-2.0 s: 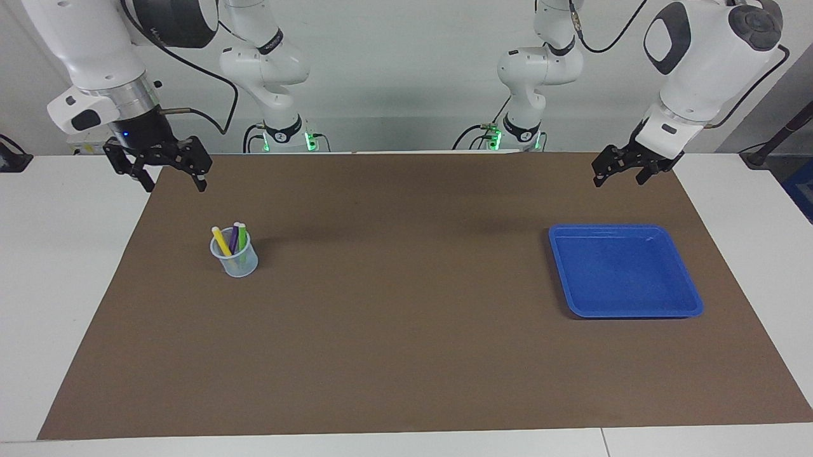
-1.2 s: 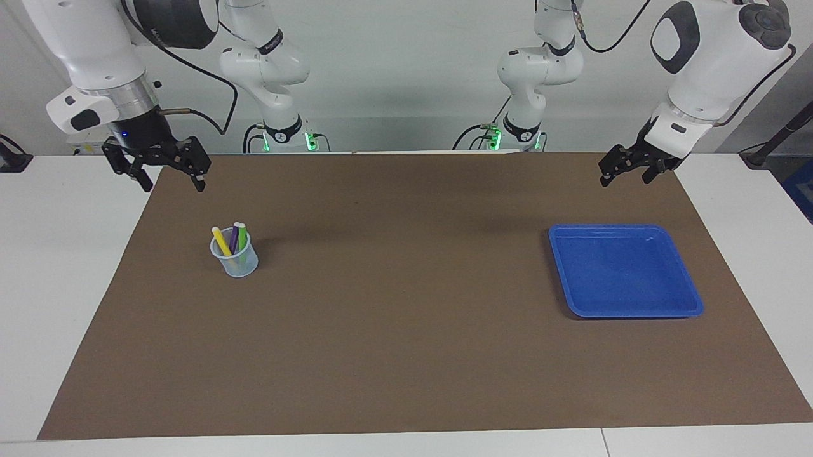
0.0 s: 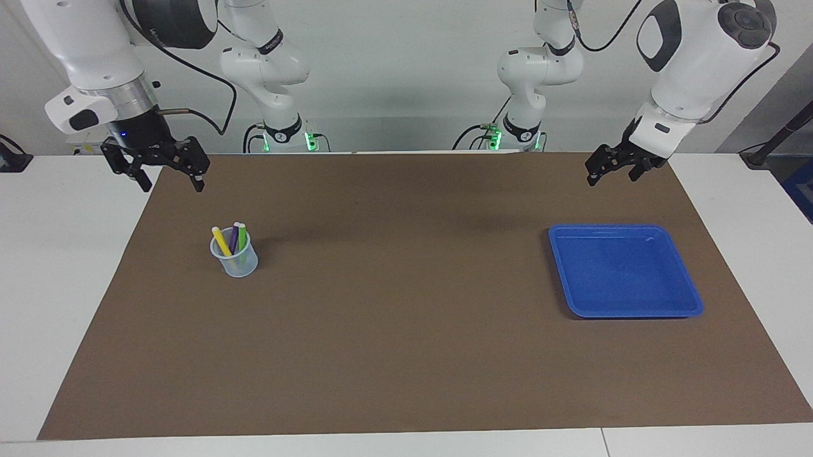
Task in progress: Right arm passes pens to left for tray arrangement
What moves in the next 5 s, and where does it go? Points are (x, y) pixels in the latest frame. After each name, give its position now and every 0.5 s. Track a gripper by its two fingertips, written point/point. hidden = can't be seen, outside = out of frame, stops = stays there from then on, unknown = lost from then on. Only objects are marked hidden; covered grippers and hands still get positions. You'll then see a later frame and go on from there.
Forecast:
robot's left gripper: (593, 182)/(631, 177) (584, 185)/(618, 173) (581, 185)/(611, 169) (573, 187)/(595, 166) (561, 190)/(575, 166) (541, 197)/(547, 170) (529, 196)/(534, 168) (509, 194)/(514, 167) (508, 195)/(513, 167) (503, 195)/(502, 167) (488, 194)/(484, 165)
robot's right gripper: (150, 188)/(199, 189) (152, 190)/(201, 190) (155, 193)/(204, 193) (159, 196)/(207, 195) (167, 200)/(214, 199) (180, 213)/(225, 212) (195, 228)/(238, 226) (198, 235)/(240, 232) (200, 240)/(241, 236) (195, 240)/(236, 236) (192, 240)/(233, 236)

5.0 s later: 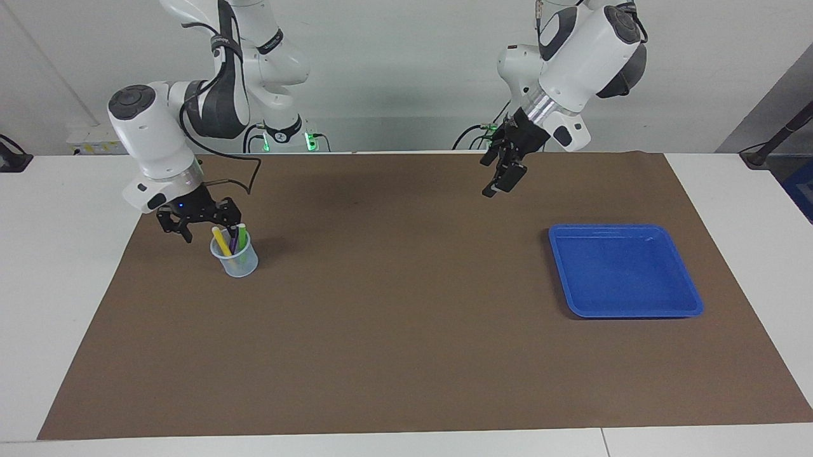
robot's right gripper: (192, 240)/(232, 236) (196, 242)/(236, 236) (199, 242)/(238, 236) (200, 241)/(237, 235) (200, 241)/(236, 235) (204, 241)/(235, 235) (212, 241)/(232, 237) stops

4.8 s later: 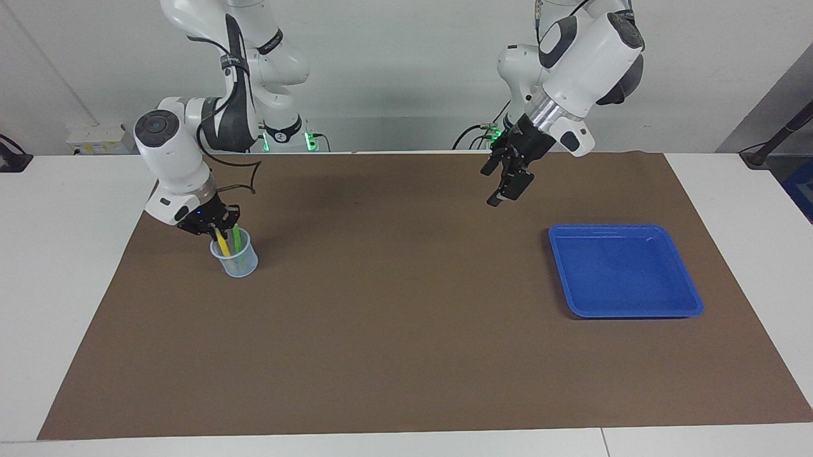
yellow pen: (225, 249) (222, 248) (220, 245) (217, 236) (215, 221) (222, 206) (247, 202) (283, 194) (322, 183) (344, 175) (361, 169)
robot's left gripper: (492, 203)/(485, 175) (491, 203)/(484, 175) (487, 203)/(480, 175) (482, 202)/(476, 174) (474, 198)/(469, 170) (469, 197)/(465, 169) (468, 197)/(463, 168) (464, 201)/(458, 173) (457, 200)/(452, 173) (435, 191)/(430, 164) (397, 174)/(391, 150)
robot's right gripper: (217, 239)/(225, 237) (213, 235)/(221, 234) (211, 233)/(219, 232) (207, 223)/(215, 222) (202, 207)/(210, 205) (207, 191)/(215, 189) (233, 187)/(241, 184) (269, 182)/(276, 178) (308, 172)/(314, 167) (330, 165)/(335, 159) (348, 161)/(353, 154)

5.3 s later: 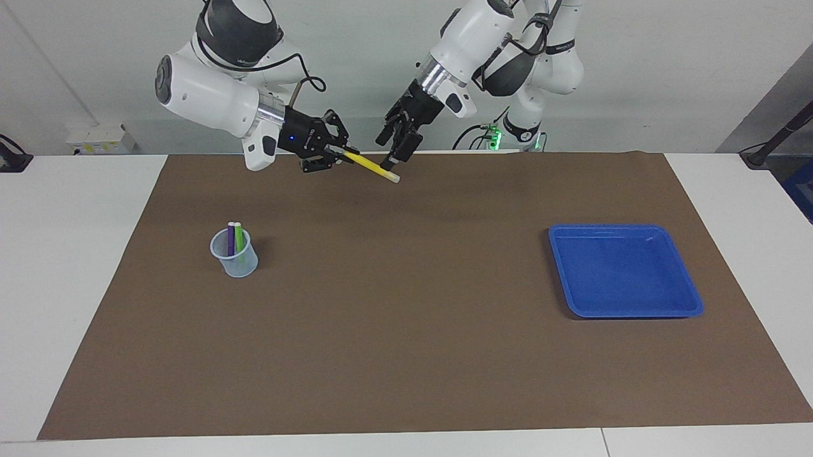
yellow pen: (370, 166) (376, 164) (376, 164) (376, 164) (376, 164) (377, 163) (377, 163) (377, 163) (380, 164) (429, 184) (504, 202)
robot's left gripper: (385, 167)/(379, 144) (375, 171)/(372, 148) (375, 171)/(374, 153) (375, 171)/(374, 157) (373, 172)/(373, 163) (374, 168)/(374, 160) (374, 170)/(374, 163) (375, 169)/(375, 165) (376, 170)/(376, 166) (421, 190)/(422, 185) (500, 211)/(503, 207)
robot's right gripper: (354, 160)/(358, 153) (359, 158)/(363, 151) (359, 158)/(363, 151) (359, 158)/(363, 151) (359, 158)/(363, 151) (360, 157)/(364, 150) (360, 157)/(364, 150) (360, 157)/(364, 150) (355, 167)/(369, 143) (349, 172)/(370, 137) (319, 188)/(346, 158)

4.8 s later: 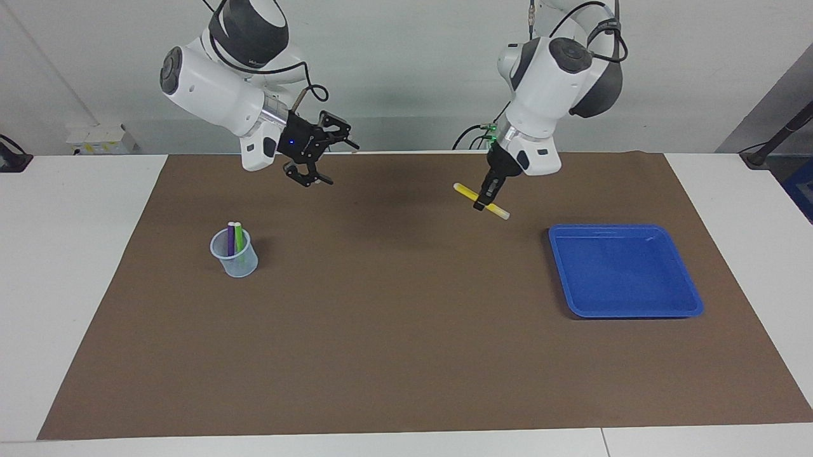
yellow pen: (481, 201) (556, 205) (624, 208) (639, 234) (653, 260) (661, 276) (666, 278) stops
robot's left gripper: (478, 208)/(480, 203) (551, 211)/(555, 208) (619, 212)/(625, 210) (636, 237)/(642, 236) (659, 263)/(666, 262) (655, 279)/(662, 278) (651, 281)/(666, 279) (644, 269)/(678, 264) (623, 244)/(653, 234) (574, 236)/(594, 216) (507, 219)/(524, 195)
robot's right gripper: (332, 181)/(356, 149) (290, 199)/(321, 174) (255, 207)/(292, 187) (232, 210)/(271, 193) (225, 216)/(265, 203) (222, 218)/(261, 206) (223, 222)/(261, 210) (223, 228)/(257, 217) (228, 228)/(255, 219) (222, 228)/(245, 221) (221, 228)/(244, 221)

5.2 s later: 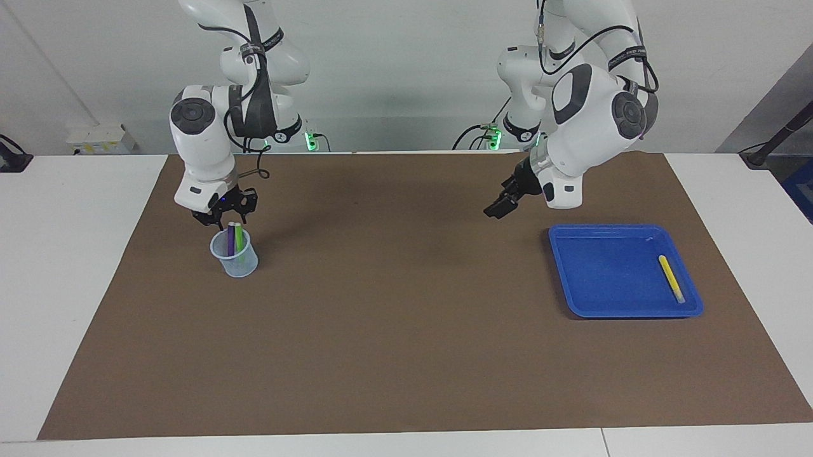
purple pen: (231, 248) (231, 248) (233, 248) (235, 248) (235, 247) (231, 242) (223, 230) (215, 215) (229, 202) (267, 196) (305, 184)
robot's left gripper: (490, 214)/(506, 189) (454, 200)/(465, 174) (457, 210)/(463, 185) stops
robot's right gripper: (222, 228)/(244, 222) (225, 228)/(241, 223) (226, 228)/(241, 224) (230, 228)/(238, 226) (230, 228)/(237, 226) (225, 224)/(232, 221) (217, 212)/(224, 209) (207, 193)/(215, 191) (216, 177)/(224, 174) (254, 172)/(261, 168) (289, 163)/(295, 158)

